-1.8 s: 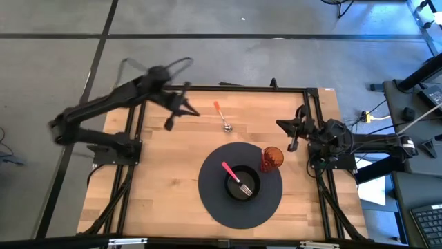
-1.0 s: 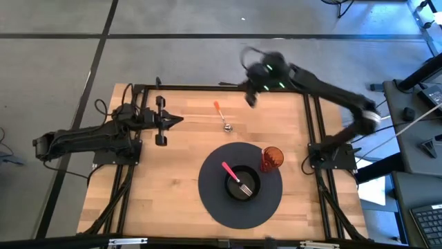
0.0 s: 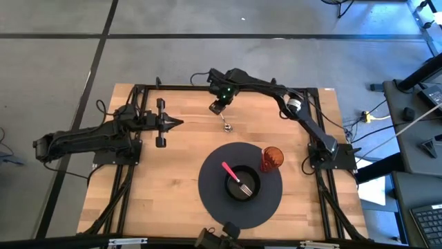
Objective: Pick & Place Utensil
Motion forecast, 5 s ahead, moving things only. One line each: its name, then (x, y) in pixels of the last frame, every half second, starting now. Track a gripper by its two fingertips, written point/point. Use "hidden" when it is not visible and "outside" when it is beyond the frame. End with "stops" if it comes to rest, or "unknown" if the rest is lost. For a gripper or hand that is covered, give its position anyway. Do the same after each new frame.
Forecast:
orange-handled spoon: (223, 117) (223, 117) (223, 117) (222, 116) (219, 116) (219, 116) (219, 116) (219, 115) (218, 114) (212, 112) (206, 111)
robot's left gripper: (183, 122)/(183, 122) (183, 122)/(183, 122) (183, 124)/(183, 124) (183, 124)/(183, 124) (183, 124)/(183, 125) (183, 125)/(183, 125) (184, 125)/(184, 125) (184, 125)/(184, 125) (184, 125)/(184, 125) (184, 125)/(184, 125) (173, 123)/(173, 123)
robot's right gripper: (218, 108)/(221, 105) (218, 115)/(221, 111) (220, 118)/(223, 115) (221, 117)/(222, 116) (217, 114)/(217, 114) (218, 117)/(218, 116) (221, 118)/(224, 113) (223, 118)/(224, 116) (222, 116)/(222, 116) (219, 111)/(219, 111) (211, 110)/(211, 109)

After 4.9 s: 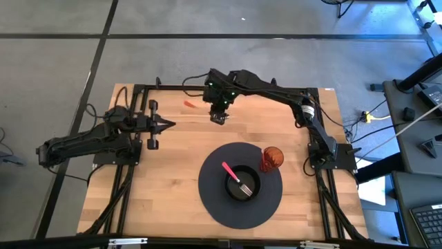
orange-handled spoon: (207, 110) (202, 115) (198, 120) (232, 116) (260, 151) (249, 173) (238, 194) (233, 202) (234, 201) stops
robot's right gripper: (211, 111)/(211, 111) (206, 117)/(206, 117) (207, 121)/(207, 121) (236, 117)/(236, 117) (256, 145)/(256, 145) (236, 174)/(236, 174) (234, 194)/(234, 194) (233, 204)/(233, 204) (233, 201)/(233, 200) (235, 199)/(235, 199) (236, 198)/(236, 198)

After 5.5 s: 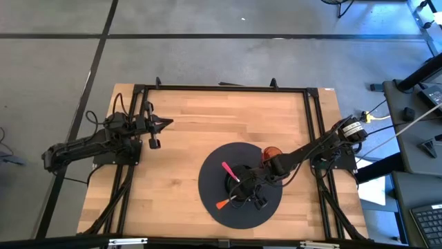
robot's right gripper: (236, 196)/(236, 196) (235, 193)/(235, 193) (236, 192)/(235, 192) (236, 192)/(235, 192) (236, 193)/(235, 191) (234, 193)/(233, 192) (239, 196)/(238, 195) (294, 149)/(294, 149) (297, 138)/(297, 138) (283, 136)/(283, 136) (279, 138)/(279, 138)

